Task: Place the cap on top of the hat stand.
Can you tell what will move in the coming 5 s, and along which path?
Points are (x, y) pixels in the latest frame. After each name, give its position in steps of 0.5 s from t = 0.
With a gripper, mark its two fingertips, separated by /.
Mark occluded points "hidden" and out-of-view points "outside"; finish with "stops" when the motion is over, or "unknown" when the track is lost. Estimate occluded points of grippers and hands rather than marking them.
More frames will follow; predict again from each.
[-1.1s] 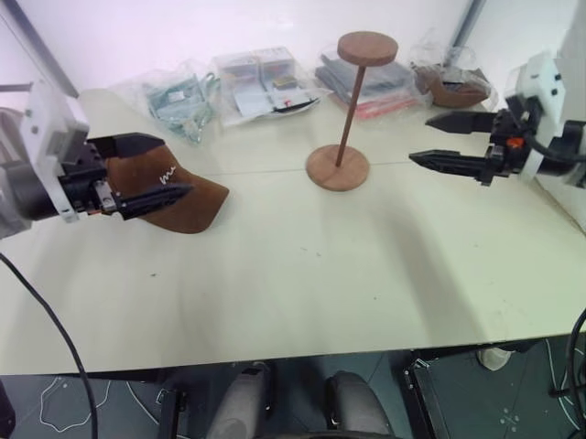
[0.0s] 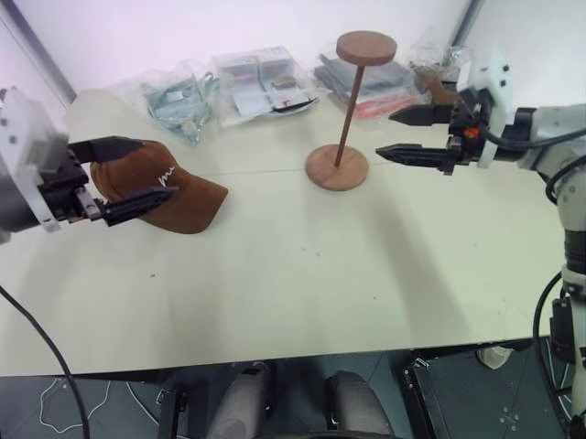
brown baseball cap: (157, 185) (157, 185) (157, 185) (157, 185) (157, 185) (151, 186) (146, 180) (146, 179) (162, 125) (209, 42) (293, 0)
left gripper: (145, 145)/(179, 189) (172, 180)/(205, 222) (195, 201)/(209, 228) (196, 205)/(199, 226) (188, 198)/(191, 221) (172, 198)/(177, 218) (178, 210)/(180, 215) (168, 209)/(171, 213) (175, 163)/(180, 168) (207, 78)/(213, 86) (274, 17)/(280, 26)
right gripper: (388, 117)/(375, 151) (368, 146)/(356, 176) (356, 162)/(346, 191) (355, 158)/(346, 188) (355, 154)/(346, 184) (354, 150)/(345, 180) (354, 148)/(345, 179) (355, 147)/(346, 178) (378, 138)/(366, 169) (427, 99)/(410, 128) (476, 77)/(449, 100)

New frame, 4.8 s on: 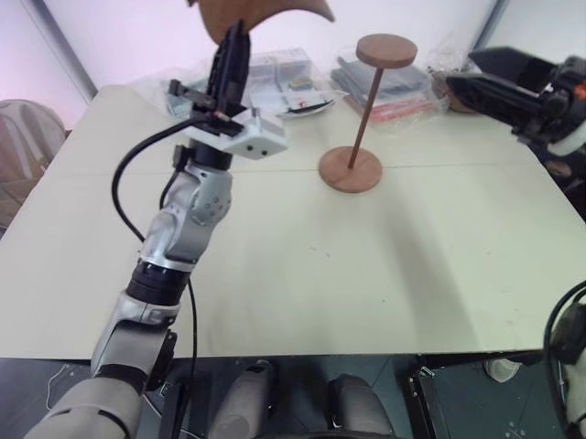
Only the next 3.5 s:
brown baseball cap: (254, 0) (353, 0) (362, 42) (371, 84) (376, 94) (376, 97) (371, 98) (364, 98)
left gripper: (240, 20)/(246, 29) (325, 13)/(330, 22) (337, 74)/(340, 81) (348, 134)/(351, 141) (350, 150)/(356, 159) (339, 167)/(353, 194) (293, 153)/(314, 187) (255, 129)/(281, 165)
right gripper: (468, 55)/(446, 80) (487, 111)/(454, 128) (504, 104)/(468, 122) (520, 97)/(483, 116) (515, 95)/(479, 115) (506, 100)/(471, 121) (495, 120)/(462, 144) (491, 132)/(460, 157)

